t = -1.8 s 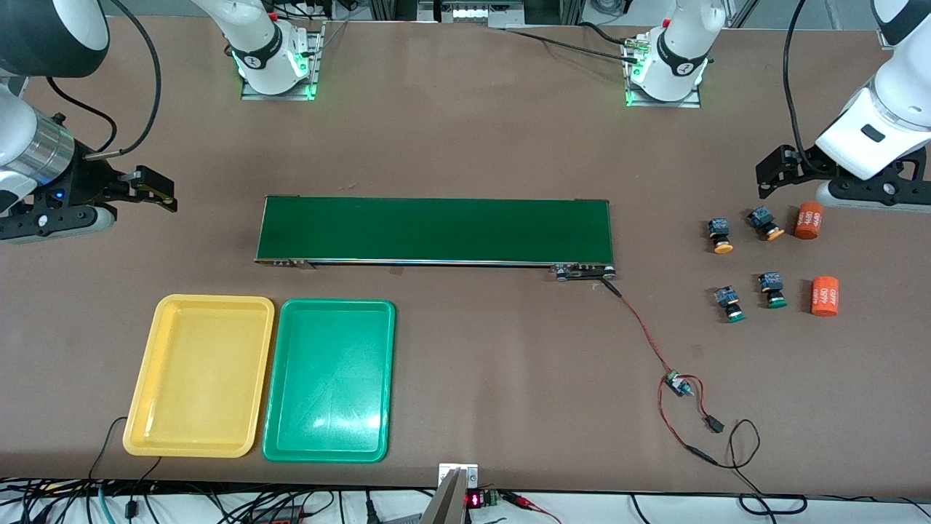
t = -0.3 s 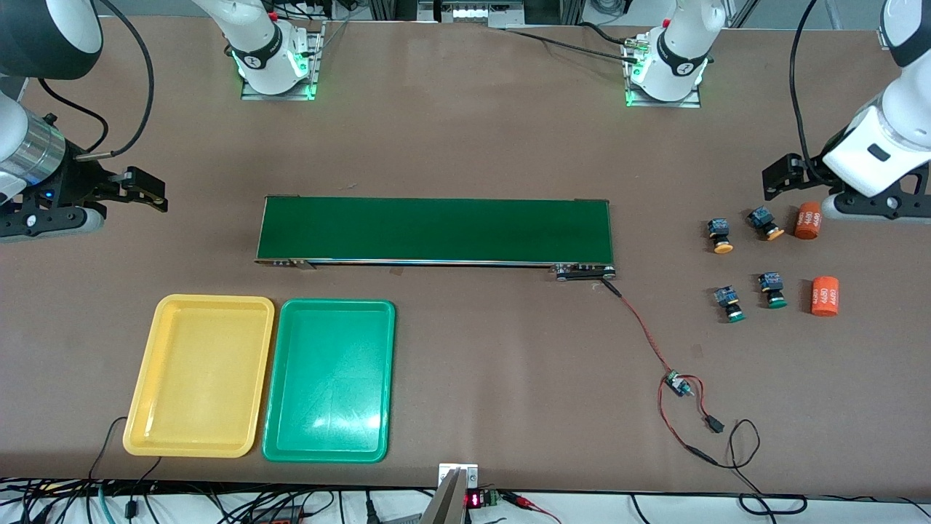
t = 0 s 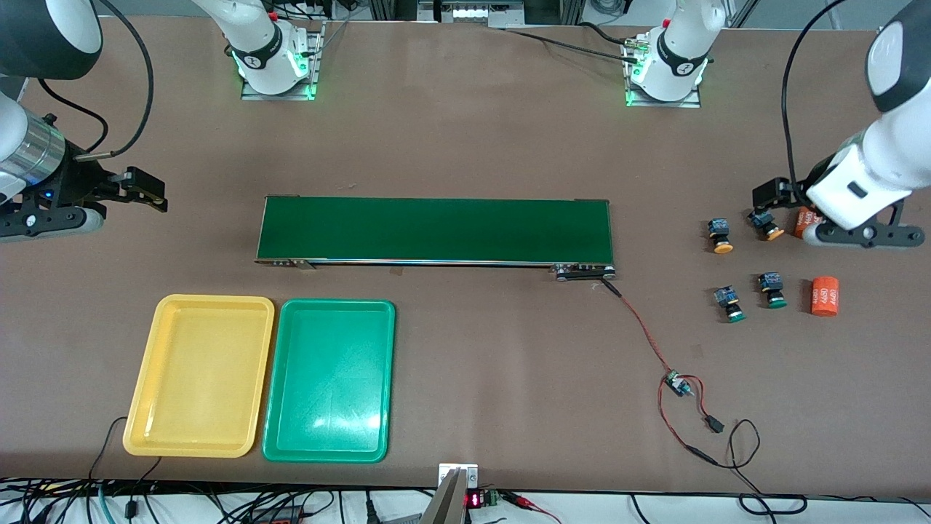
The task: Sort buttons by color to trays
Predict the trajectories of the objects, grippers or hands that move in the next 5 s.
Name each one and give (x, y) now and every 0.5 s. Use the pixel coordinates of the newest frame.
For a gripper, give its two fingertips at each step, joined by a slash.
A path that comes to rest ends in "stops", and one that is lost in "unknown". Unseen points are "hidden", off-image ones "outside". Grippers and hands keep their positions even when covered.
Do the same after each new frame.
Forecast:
green push button: (729, 303) (729, 303) (729, 303) (730, 301) (731, 299) (715, 285) (660, 252) hidden hidden hidden hidden
robot's left gripper: (758, 209)/(814, 212) (760, 262)/(808, 261) (733, 301)/(775, 298) (712, 309)/(748, 305) (717, 307)/(732, 305) (726, 289)/(740, 287) (649, 251)/(663, 255) (590, 218)/(599, 228) (578, 208)/(586, 220) (572, 208)/(585, 214) (566, 215)/(579, 220)

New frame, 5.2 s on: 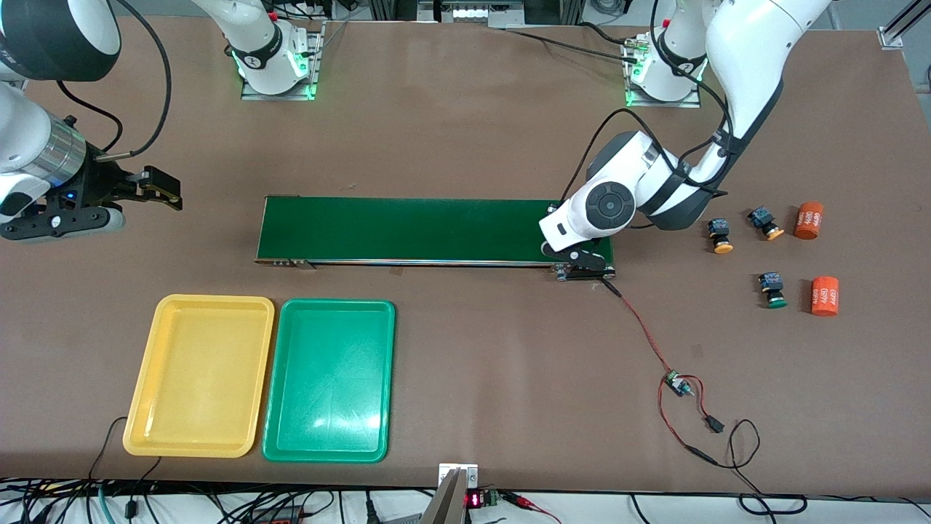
green push button: hidden (556, 221) (555, 221) (550, 221) (542, 221) (534, 221) (524, 221) (517, 221) (509, 221) (501, 221) (493, 221)
green push button: (772, 290) (772, 290) (772, 290) (772, 290) (772, 290) (772, 290) (772, 290) (770, 290) (717, 272) (647, 248) (589, 229)
robot's left gripper: (565, 218)/(578, 222) (558, 218)/(582, 223) (563, 219)/(605, 224) (644, 251)/(692, 245) (735, 272)/(782, 266) (758, 278)/(801, 273) (754, 283)/(793, 279) (753, 282)/(778, 282) (741, 274)/(759, 276) (645, 253)/(662, 257) (584, 216)/(601, 218)
robot's right gripper: (123, 214)/(178, 206) (123, 214)/(178, 206) (125, 214)/(180, 205) (138, 210)/(192, 201) (161, 189)/(213, 183) (201, 170)/(252, 170) (232, 170)/(281, 172) (259, 191)/(304, 195) (304, 199)/(347, 203) (310, 205)/(352, 209) (318, 207)/(359, 210)

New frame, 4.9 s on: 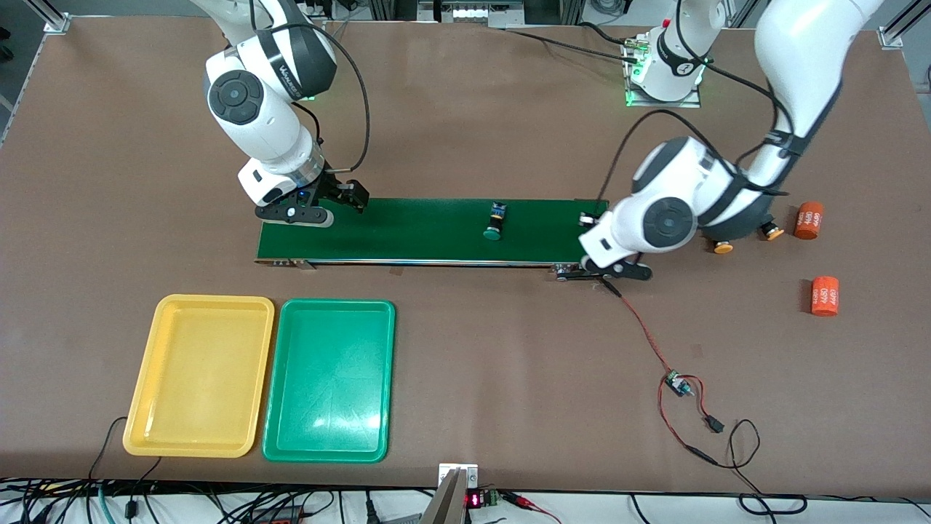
green push button: (495, 221) (487, 221) (479, 221) (471, 221) (463, 221) (455, 221) (447, 221) (439, 221) (431, 221) (423, 220) (415, 220)
green push button: (591, 229) (581, 230) (571, 231) (563, 231) (555, 231) (547, 231) (539, 231) (530, 231) (522, 231) (514, 231) (506, 231)
orange cylinder: (825, 295) (825, 295) (825, 295) (824, 296) (824, 296) (823, 297) (820, 296) (814, 294) (774, 286) (692, 272) (614, 251)
robot's left gripper: (594, 224)/(611, 226) (569, 214)/(585, 216) (572, 222)/(606, 225) (653, 255)/(695, 247) (757, 276)/(798, 267) (801, 288)/(845, 296) (802, 291)/(843, 300) (806, 292)/(827, 298) (765, 281)/(785, 290) (691, 267)/(706, 284) (609, 229)/(618, 250)
robot's right gripper: (317, 207)/(358, 210) (328, 204)/(371, 206) (317, 211)/(359, 215) (297, 195)/(340, 202) (270, 191)/(314, 202) (240, 178)/(286, 189) (247, 200)/(292, 208) (243, 188)/(286, 192) (285, 178)/(327, 184) (319, 187)/(358, 191) (336, 188)/(375, 190)

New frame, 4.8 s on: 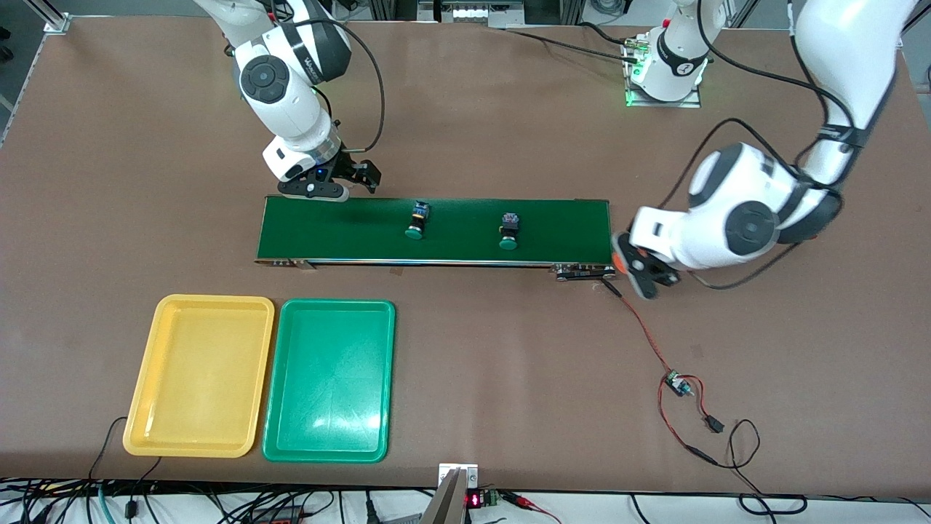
green push button: (417, 220) (409, 220) (401, 220) (393, 220) (385, 220) (377, 220) (368, 219) (357, 224) (335, 241) (310, 277) (308, 306)
green push button: (509, 231) (501, 231) (493, 231) (483, 230) (475, 230) (467, 230) (458, 230) (450, 230) (441, 230) (432, 230) (423, 230)
orange cylinder: (623, 256) (597, 242) (571, 229) (563, 229) (553, 228) (545, 227) (536, 227) (527, 227) (518, 227) (510, 227) (501, 227)
yellow push button: hidden hidden (720, 236) hidden (720, 236) (720, 236) (720, 236) (719, 237) (719, 238) (698, 240) (643, 231)
robot's left gripper: (632, 246)/(643, 266) (583, 214)/(588, 234) (570, 213)/(577, 242) (605, 220)/(619, 259) (689, 249)/(715, 281) (735, 242)/(773, 259) (718, 230)/(756, 235) (698, 229)/(732, 233) (705, 231)/(722, 234) (699, 232)/(716, 236) (640, 228)/(656, 235)
robot's right gripper: (332, 187)/(371, 190) (333, 192)/(372, 194) (330, 195)/(371, 198) (344, 204)/(384, 208) (345, 212)/(384, 216) (346, 214)/(384, 219) (349, 215)/(385, 219) (356, 221)/(369, 223) (336, 244)/(350, 246) (296, 286)/(311, 287) (307, 314)/(320, 315)

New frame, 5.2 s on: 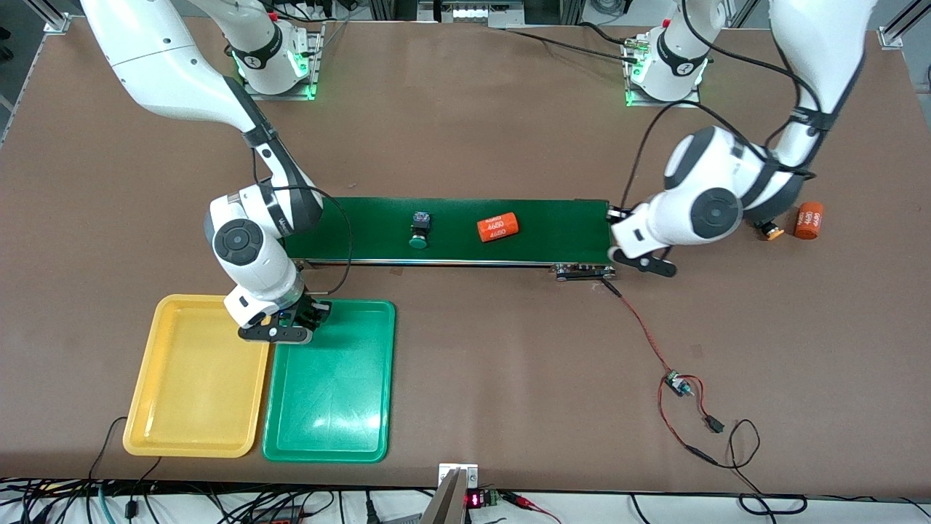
green push button: (419, 230) (410, 229) (401, 229) (391, 229) (382, 229) (373, 229) (364, 229) (355, 229) (348, 231) (342, 239) (337, 247)
orange cylinder: (498, 227) (488, 227) (478, 227) (470, 227) (460, 227) (451, 227) (443, 226) (433, 226) (425, 226) (416, 226) (407, 226)
yellow push button: (617, 226) (581, 228) (568, 229) (559, 229) (549, 229) (539, 229) (531, 229) (522, 229) (514, 229) (505, 229) (495, 229)
orange cylinder: (809, 220) (809, 220) (809, 220) hidden (809, 220) (809, 220) (808, 221) (810, 225) (799, 234) (743, 247) (688, 260)
robot's left gripper: (615, 221)/(632, 226) (567, 222)/(583, 226) (574, 223)/(608, 231) (663, 235)/(706, 233) (760, 236)/(800, 234) (809, 224)/(849, 232) (797, 215)/(828, 233) (801, 218)/(819, 229) (810, 235)/(827, 246) (773, 263)/(788, 279) (684, 260)/(692, 280)
robot's right gripper: (302, 323)/(316, 324) (302, 329)/(317, 329) (293, 329)/(328, 331) (290, 296)/(327, 299) (278, 254)/(317, 260) (281, 229)/(320, 235) (313, 225)/(349, 231) (325, 224)/(361, 228) (333, 225)/(370, 229) (335, 228)/(357, 231) (333, 238)/(349, 240)

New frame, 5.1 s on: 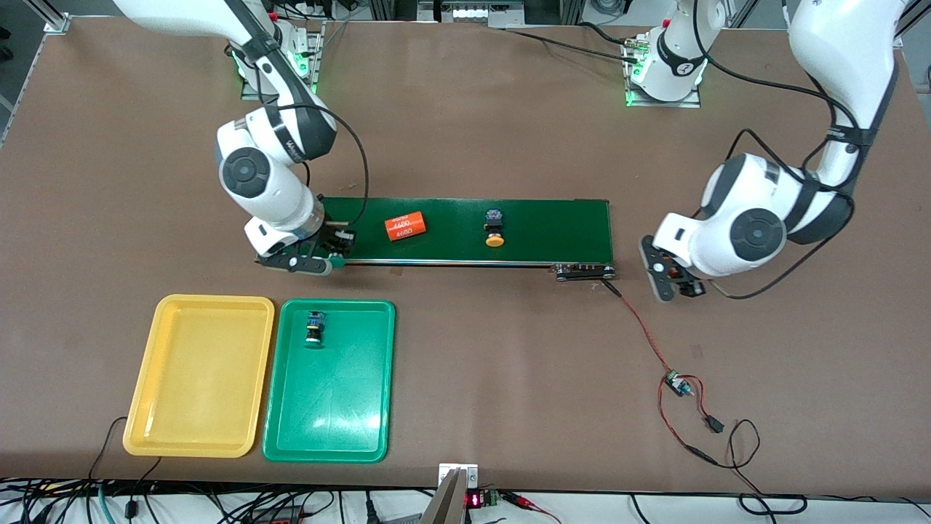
green push button: (336, 249) (337, 282) (337, 315) (336, 329) stops
orange cylinder: (404, 226) (395, 226) (387, 226) (379, 226) (370, 226) (362, 226) hidden hidden (336, 226) (327, 226) (321, 226)
yellow push button: (493, 229) (485, 228) (477, 227) (469, 227) (460, 227) (452, 227) (443, 227) (433, 227) (425, 227) (416, 227) (410, 227)
orange cylinder: (673, 263) (616, 248) (561, 233) (556, 232) (546, 227) (538, 227) (528, 227) (519, 227) (511, 227) (502, 227) (496, 227)
robot's left gripper: (666, 257)/(674, 277) (595, 235)/(600, 256) (567, 224)/(570, 244) (565, 223)/(571, 260) (610, 237)/(625, 277) (682, 261)/(713, 296) (749, 264)/(794, 282) (788, 248)/(836, 246) (797, 231)/(843, 221) (782, 221)/(824, 211) (768, 227)/(805, 215)
robot's right gripper: (329, 249)/(345, 251) (305, 293)/(322, 295) (333, 322)/(349, 323) (327, 335)/(345, 336) (319, 333)/(357, 336) (318, 302)/(358, 307) (343, 262)/(383, 265) (355, 237)/(395, 239) (372, 222)/(411, 227) (380, 216)/(419, 222) (382, 218)/(420, 225)

